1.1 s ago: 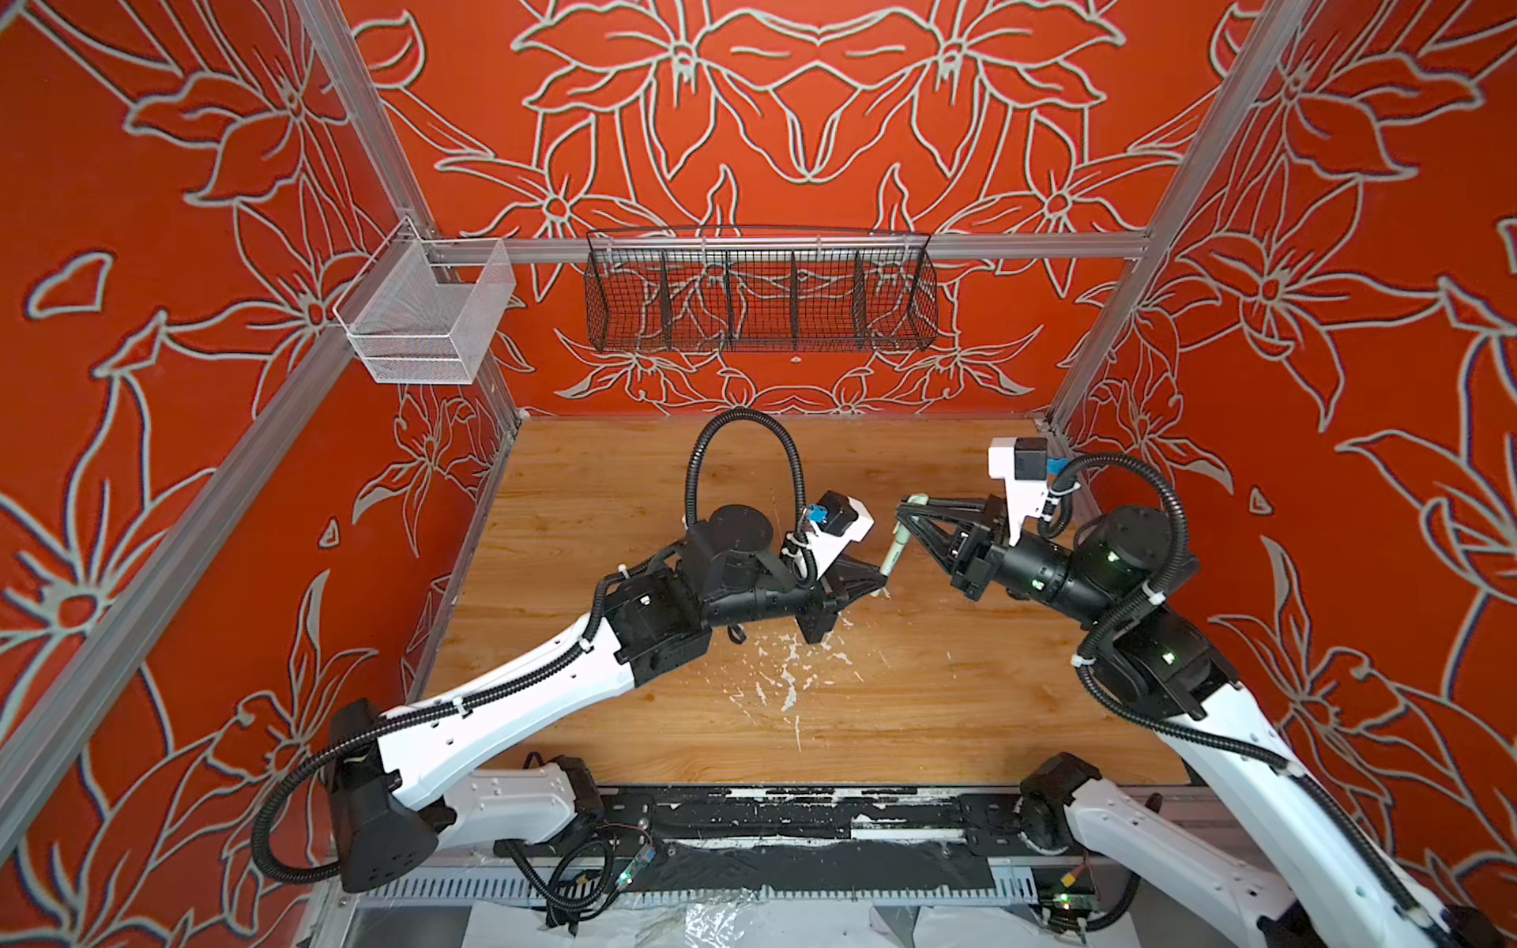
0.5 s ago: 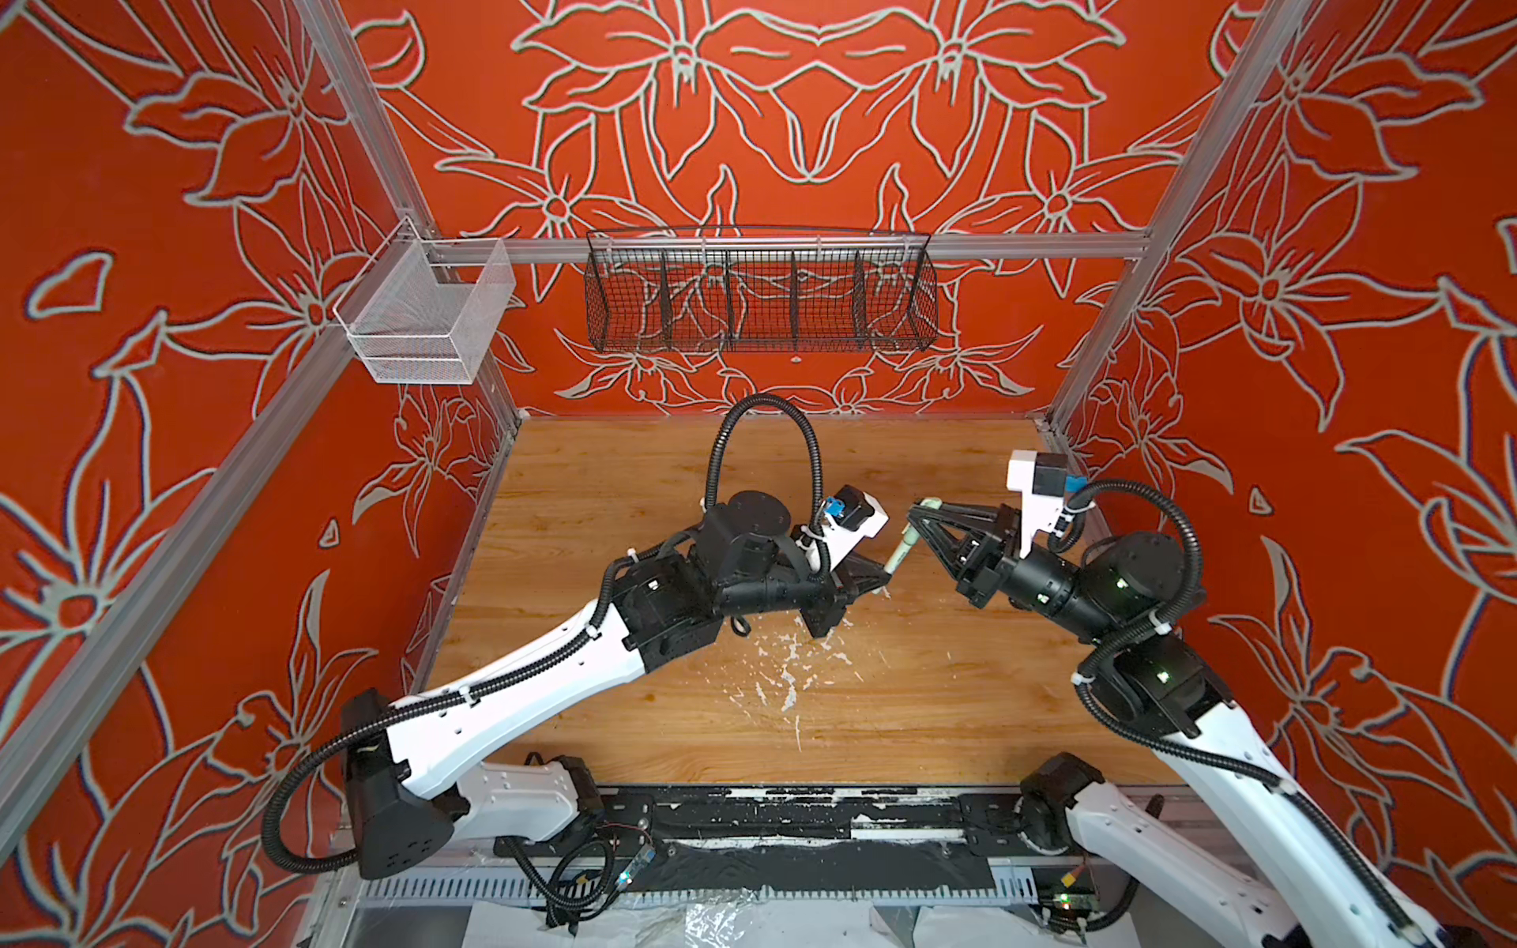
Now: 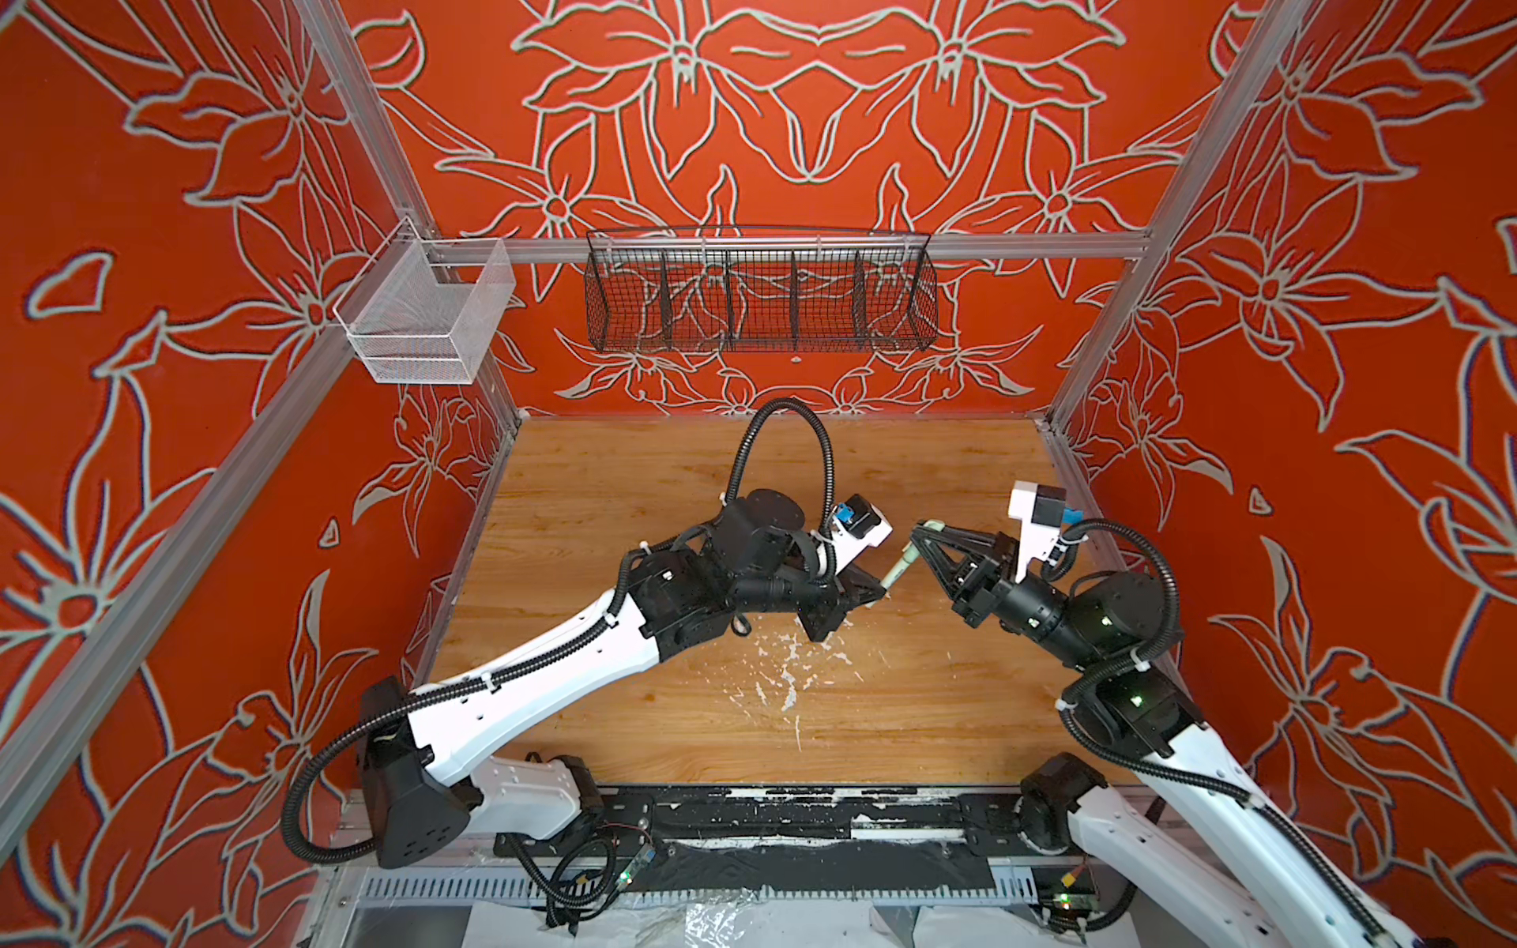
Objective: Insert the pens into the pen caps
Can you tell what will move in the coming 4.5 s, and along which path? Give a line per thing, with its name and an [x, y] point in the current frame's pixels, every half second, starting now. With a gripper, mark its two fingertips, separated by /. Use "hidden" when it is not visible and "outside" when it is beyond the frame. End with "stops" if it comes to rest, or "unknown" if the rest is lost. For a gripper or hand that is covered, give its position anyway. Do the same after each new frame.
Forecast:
light green capped pen: [905, 557] [877, 635] [889, 564] [859, 576] [849, 588] [832, 590] stops
robot's left gripper: [877, 581]/[879, 583] [885, 485]/[886, 487] [810, 520]/[824, 531] [676, 566]/[738, 576] [654, 578]/[717, 583] [644, 576]/[707, 579] [578, 567]/[640, 558] [589, 545]/[647, 547] [590, 575]/[645, 573] [591, 565]/[645, 562]
robot's right gripper: [905, 536]/[908, 532] [877, 598]/[880, 594] [887, 524]/[892, 522] [839, 547]/[845, 546] [832, 557]/[837, 557] [830, 549]/[847, 551] [936, 525]/[964, 526] [986, 573]/[1019, 577] [960, 556]/[1019, 559] [960, 555]/[1018, 557]

